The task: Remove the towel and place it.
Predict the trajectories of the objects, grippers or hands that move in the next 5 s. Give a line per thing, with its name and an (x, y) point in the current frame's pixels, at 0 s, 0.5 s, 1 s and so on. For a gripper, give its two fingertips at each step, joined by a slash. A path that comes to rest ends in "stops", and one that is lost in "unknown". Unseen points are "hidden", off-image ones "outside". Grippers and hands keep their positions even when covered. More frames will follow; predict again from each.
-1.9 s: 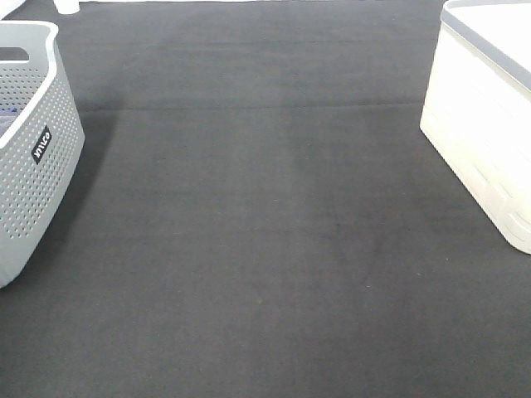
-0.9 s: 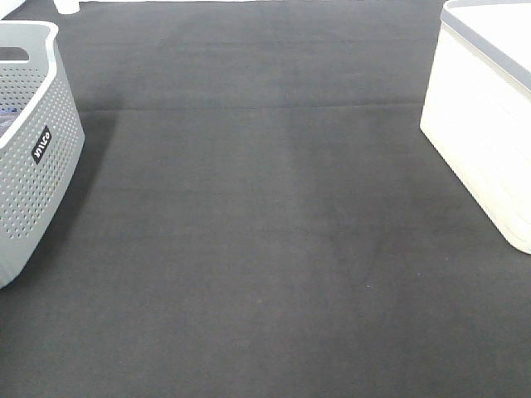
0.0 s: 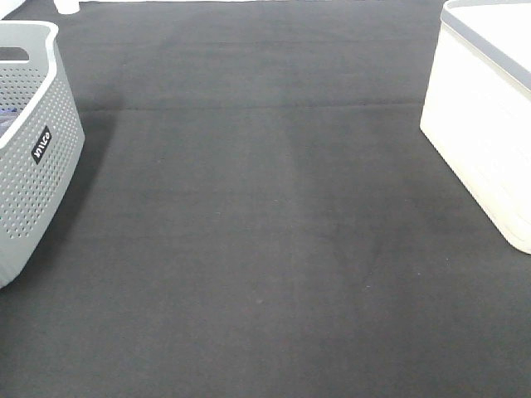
gray-purple towel: (4, 127) (4, 127) (4, 127) (4, 127) (4, 127) (4, 127) (4, 127) (3, 126) (3, 125) (3, 124) (4, 90)

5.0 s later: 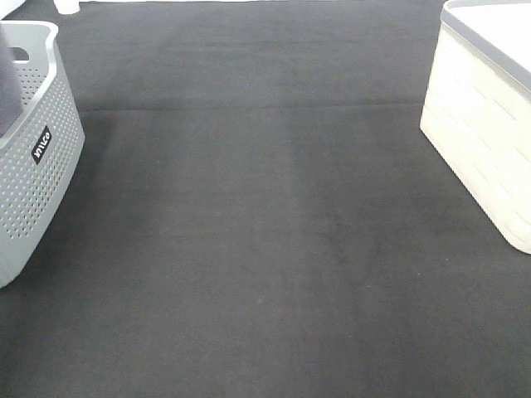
gray-purple towel: (4, 90) (84, 72) (194, 79) (268, 97) (295, 109) (301, 111) (298, 111) (290, 108) (289, 106) (287, 104) (290, 112)
right gripper: outside (453, 138)/(490, 103) (404, 69)/(437, 41) (354, 17)/(382, 7) (297, 13)/(325, 2) (259, 40)/(292, 14) (270, 80)/(302, 52) (270, 110)/(299, 83) (260, 122)/(290, 97) (249, 134)/(280, 112) (252, 173)/(280, 150)

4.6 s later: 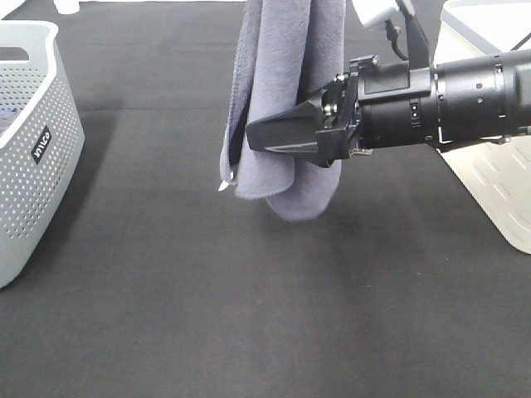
gray-purple towel: (287, 104) (290, 114) (297, 123) (325, 139) (354, 155) (281, 203) (294, 162) (295, 107) (272, 75) (266, 47) (259, 106)
right gripper: (247, 136)/(278, 114) (253, 183)/(281, 159) (262, 202)/(278, 187) (291, 197)/(303, 185) (320, 191)/(328, 183) (333, 168)/(338, 161) (396, 109)/(396, 102) (386, 46)/(383, 40) outside outside (345, 101)/(341, 97)

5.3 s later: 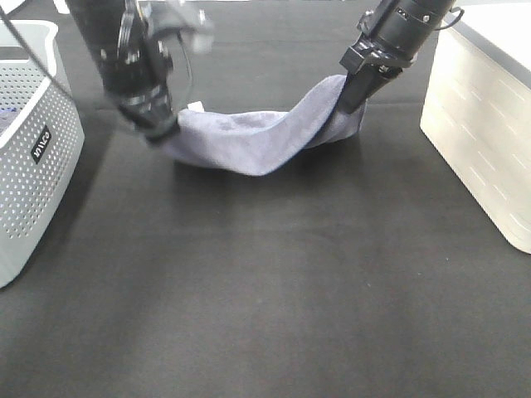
gray-purple towel: (261, 133) (257, 163) (261, 191) (258, 214) (257, 231) (256, 230) (260, 240) (260, 243) (262, 244) (258, 247) (257, 248)
left gripper: (163, 142)/(161, 137) (153, 187)/(151, 182) (139, 230)/(139, 224) (114, 267)/(114, 261) (103, 279)/(103, 272) (102, 279)/(102, 272) (100, 281)/(100, 274) (93, 320)/(93, 312) (98, 332)/(99, 323) (81, 356)/(82, 346) (81, 348)/(71, 330)
right gripper: (347, 111)/(342, 107) (363, 180)/(360, 176) (382, 235)/(387, 234) (385, 276)/(393, 275) (378, 302)/(400, 302) (363, 294)/(409, 299) (366, 290)/(429, 299) (376, 234)/(442, 243) (387, 198)/(455, 207) (390, 196)/(458, 204) (382, 189)/(448, 194)

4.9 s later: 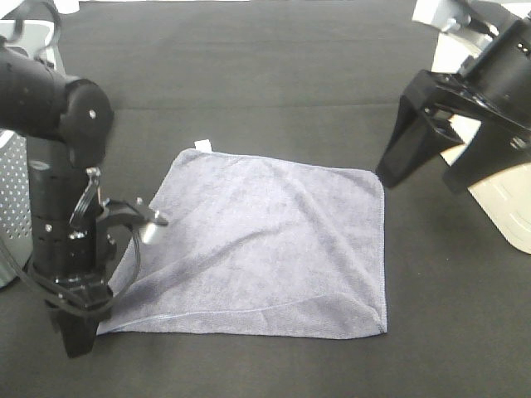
left gripper: (79, 356)/(73, 338) (91, 301)/(60, 282) (70, 297)/(38, 277) (77, 290)/(46, 270) (81, 286)/(49, 267) (85, 283)/(54, 264) (92, 281)/(60, 263) (93, 281)/(61, 263) (95, 279)/(64, 260) (103, 274)/(72, 256) (107, 272)/(75, 254)
right gripper: (385, 183)/(451, 190) (364, 223)/(425, 219) (334, 265)/(358, 260) (350, 292)/(370, 287) (368, 317)/(393, 310) (384, 339)/(411, 331) (365, 330)/(387, 323) (378, 352)/(401, 343) (393, 363)/(421, 357) (384, 351)/(410, 347) (368, 357)/(394, 355)

